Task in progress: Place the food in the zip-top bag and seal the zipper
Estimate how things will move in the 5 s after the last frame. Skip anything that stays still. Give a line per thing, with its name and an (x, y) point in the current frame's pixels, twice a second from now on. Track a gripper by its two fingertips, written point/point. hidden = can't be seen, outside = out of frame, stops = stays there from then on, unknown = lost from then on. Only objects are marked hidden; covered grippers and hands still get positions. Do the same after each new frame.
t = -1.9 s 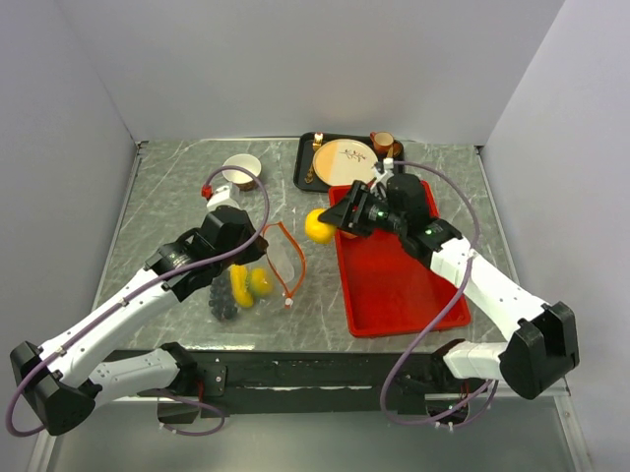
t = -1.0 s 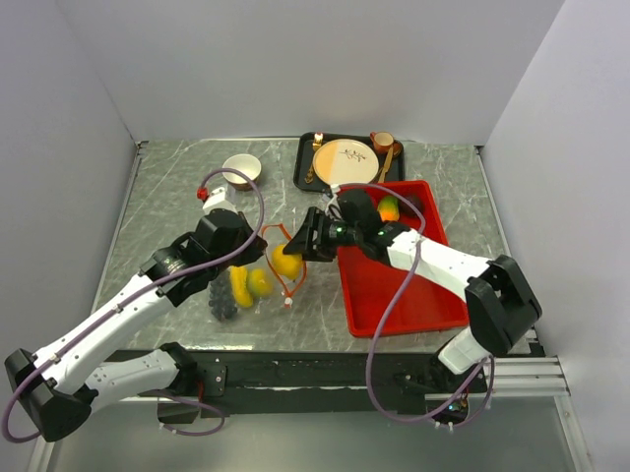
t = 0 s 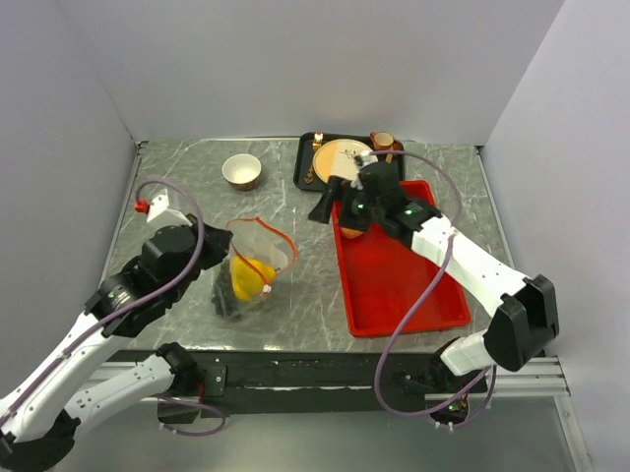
clear zip-top bag with orange zipper: (253, 267) (263, 271) stops
yellow lemon: (255, 275) (269, 281) (274, 285) (276, 287) (278, 287) (278, 287) (278, 288) (278, 289) (277, 291) (267, 294) (265, 294)
orange-pink peach: (351, 225) (351, 225) (352, 224) (354, 226) (359, 234) (363, 241) (336, 245) (301, 250) (285, 260) (289, 272) (287, 271)
yellow banana: (240, 279) (252, 280) stops
small yellow-green fruit: (252, 280) (266, 279) (271, 278) (272, 278) (273, 277) (273, 277) (274, 277) (274, 277) (272, 277) stops
robot's left gripper: (231, 233)/(231, 232) (253, 239)/(253, 239) (259, 240)/(259, 240) (261, 241)/(261, 241) (261, 241)/(261, 241) (261, 242)/(261, 242) (263, 242)/(263, 242) (264, 241)/(264, 241) (263, 240)/(263, 240) (262, 240)/(262, 240) (258, 239)/(258, 239)
robot's right gripper: (309, 217)/(335, 223) (342, 223)/(371, 231) (344, 211)/(373, 219) (344, 217)/(372, 225) (350, 225)/(374, 233) (356, 237)/(381, 244) (337, 228)/(360, 234) (296, 244)/(319, 245) (271, 248)/(295, 246) (282, 243)/(312, 240) (312, 257)/(330, 257)

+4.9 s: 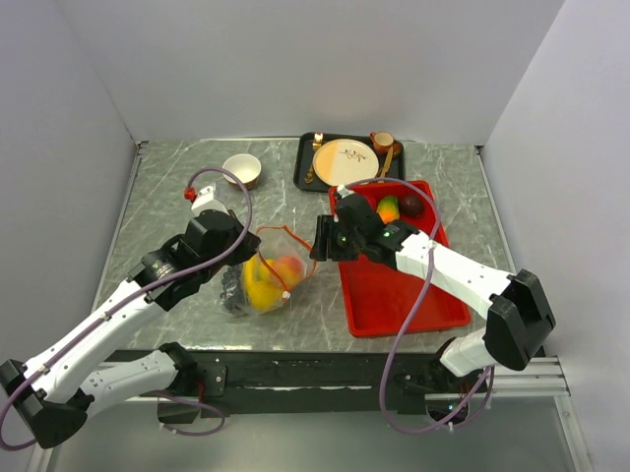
clear zip-top bag with orange zipper: (267, 271) (267, 272) (251, 256) (238, 257) (238, 286) (250, 284) (253, 285) (254, 285) (262, 274) (270, 267) (275, 268)
yellow lemon: (265, 294) (265, 294) (250, 285) (236, 291) (231, 317) (241, 312) (244, 313) (245, 313) (254, 301) (262, 293) (265, 293)
orange-pink peach: (287, 271) (287, 272) (264, 261) (240, 264) (236, 289) (262, 287) (266, 289) (268, 289) (275, 278) (284, 270) (288, 272)
yellow banana: (252, 278) (252, 278) (250, 267) (240, 270) (222, 294) (225, 288) (225, 288) (226, 288) (235, 278) (246, 272) (250, 272)
small yellow-green fruit: (269, 273) (269, 273) hidden hidden hidden (247, 278) (248, 279) (249, 279) (256, 269) (265, 261) (270, 262)
bunch of dark grapes: (233, 291) (233, 291) hidden hidden (210, 319) (217, 314) (218, 314) (218, 314) (229, 305) (238, 294) (240, 293)
robot's left gripper: (258, 239)/(258, 239) (257, 240)/(257, 240) (250, 239)/(250, 239) (175, 206)/(175, 206) (230, 244)/(230, 244) (254, 242)/(254, 242) (259, 242)/(259, 242) (261, 242)/(261, 242) (261, 239)/(261, 239) (266, 226)/(266, 226) (279, 229)/(279, 229)
robot's right gripper: (311, 255)/(330, 255) (311, 265)/(321, 265) (304, 264)/(304, 264) (225, 231)/(225, 231) (273, 269)/(273, 269) (297, 260)/(301, 260) (332, 243)/(345, 245) (368, 224)/(389, 233) (382, 204)/(408, 219) (383, 215)/(404, 235) (388, 210)/(408, 229)

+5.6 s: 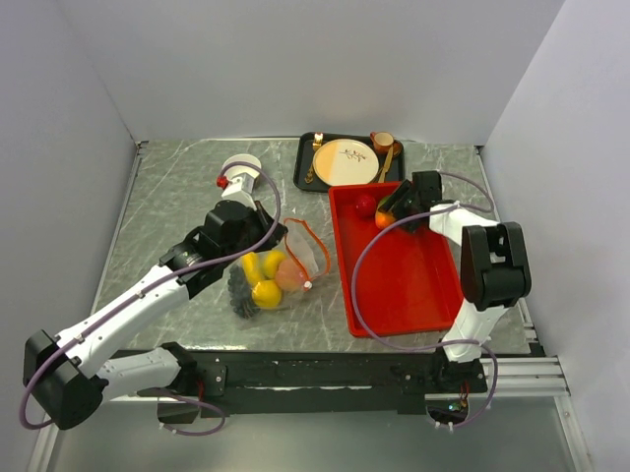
green and orange mango: (387, 213) (386, 225) (386, 233) (388, 229) (391, 225) (390, 224) (396, 226) (398, 226) (391, 230) (384, 236) (383, 237)
robot's right gripper: (380, 209)/(396, 223) (377, 219)/(392, 230) (375, 237)/(401, 247) (382, 226)/(409, 239) (381, 234)/(403, 247) (383, 234)/(405, 247) (389, 215)/(412, 229) (385, 223)/(402, 234) (382, 231)/(400, 239) (373, 238)/(394, 246) (375, 238)/(390, 245)

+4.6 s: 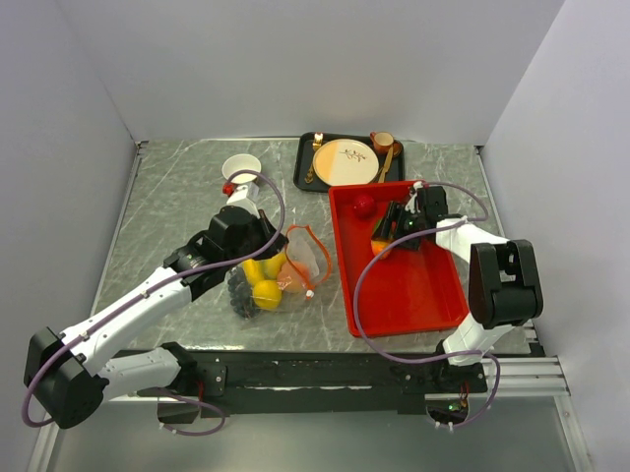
clear zip-top bag with orange zipper: (279, 272) (279, 272) (279, 272) (279, 272) (279, 272) (279, 272) (278, 272) (272, 271) (268, 272) (264, 272) (262, 272)
yellow lemon: (267, 294) (267, 294) (267, 294) (267, 294) (267, 294) (267, 294) (267, 294) (264, 292) (261, 292) (252, 294) (249, 293)
orange-pink peach: (292, 277) (292, 277) (292, 277) (292, 277) (292, 277) (292, 277) (292, 277) (286, 272) (283, 272) (276, 278) (275, 277)
green and orange mango: (382, 237) (383, 237) (365, 235) (353, 240) (335, 252) (319, 255) (310, 249) (295, 248) (286, 254) (271, 258) (256, 262)
small yellow-green fruit: (276, 265) (276, 265) (276, 265) (276, 265) (276, 265) (276, 265) (275, 265) (268, 265) (264, 265) (259, 267) (257, 268)
robot's left gripper: (286, 239)/(286, 239) (286, 239)/(286, 239) (286, 239)/(286, 239) (285, 239)/(285, 239) (285, 239)/(285, 239) (287, 240)/(287, 240) (289, 240)/(289, 240) (282, 236)/(282, 236) (279, 235)/(279, 235) (270, 231)/(270, 231) (264, 229)/(264, 229)
robot's right gripper: (373, 237)/(393, 245) (374, 237)/(389, 244) (354, 231)/(369, 232) (346, 247)/(357, 244) (330, 263)/(340, 257) (314, 263)/(324, 259) (303, 254)/(315, 252) (287, 252)/(302, 251) (276, 259)/(291, 257) (262, 266)/(278, 265) (251, 261)/(268, 261)

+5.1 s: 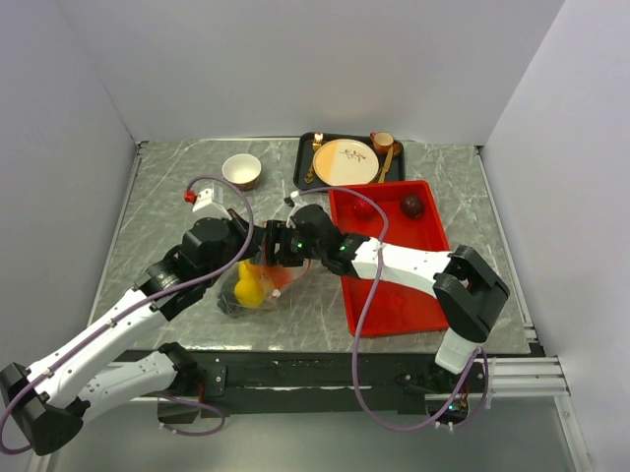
green and orange mango: (251, 264) (236, 273) stops
red apple: (364, 206) (364, 206) (364, 206) (364, 206) (364, 206) (364, 206) (364, 206) (364, 206) (365, 206) (366, 213) (366, 228)
small yellow-green fruit: (257, 268) (264, 266) (267, 265) stops
robot's right gripper: (250, 260)/(270, 261) (267, 253)/(292, 253) (324, 222)/(355, 230) (375, 208)/(404, 222) (366, 210)/(394, 223) (357, 200)/(384, 211) (355, 196)/(381, 207) (358, 196)/(382, 206) (359, 201)/(379, 210) (359, 205)/(378, 213) (358, 224)/(377, 231)

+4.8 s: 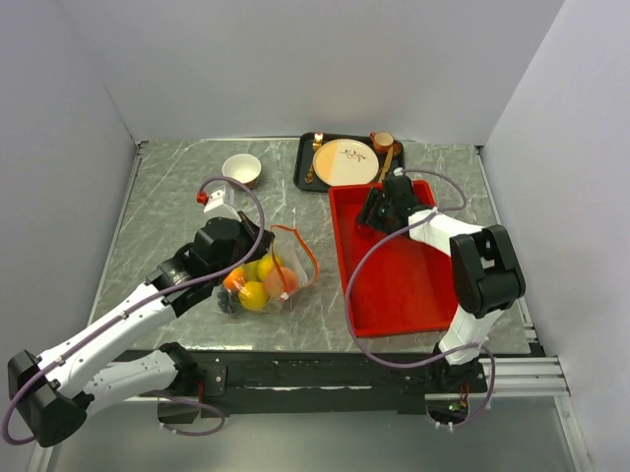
red apple: (366, 227) (366, 230) (366, 230) (366, 230) (366, 230) (366, 230) (365, 239) (352, 242) (328, 252) (302, 262) (288, 260)
robot's right gripper: (358, 220)/(376, 227) (357, 226)/(379, 234) (357, 226)/(380, 234) (359, 221)/(383, 229) (361, 221)/(383, 229) (361, 222)/(379, 229) (360, 232)/(377, 240) (357, 227)/(373, 234) (318, 252)/(333, 254) (297, 259)/(312, 259) (278, 257)/(294, 256)

